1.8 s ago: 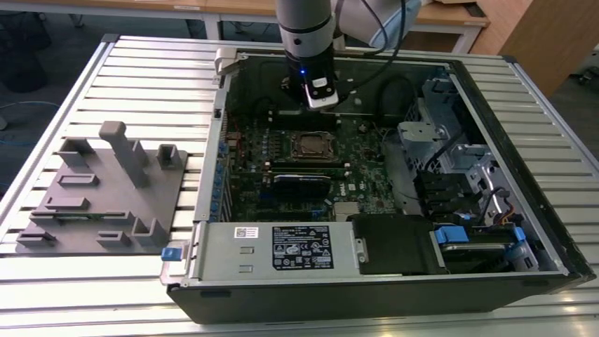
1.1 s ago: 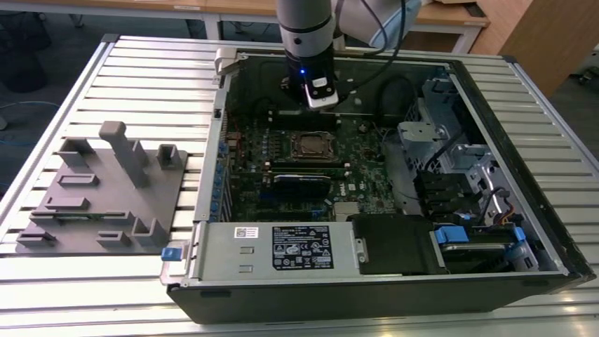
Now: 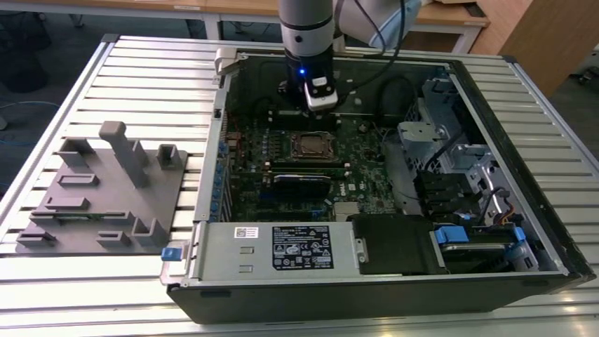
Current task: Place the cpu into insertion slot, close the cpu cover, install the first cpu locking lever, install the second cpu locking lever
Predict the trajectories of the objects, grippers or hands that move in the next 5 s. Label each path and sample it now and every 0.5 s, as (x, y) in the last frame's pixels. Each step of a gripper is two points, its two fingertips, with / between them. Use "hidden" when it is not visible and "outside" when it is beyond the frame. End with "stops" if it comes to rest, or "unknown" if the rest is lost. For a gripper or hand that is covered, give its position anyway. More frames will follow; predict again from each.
gripper: (315, 130)/(314, 130) (314, 133)/(314, 133) (314, 133)/(314, 133) (314, 135)/(314, 135) (314, 136)/(314, 136) (313, 136)/(312, 136) (309, 137)/(309, 137) (310, 137)/(309, 137) (311, 137)/(311, 137) (311, 138)/(311, 138) (312, 143)/(311, 142)

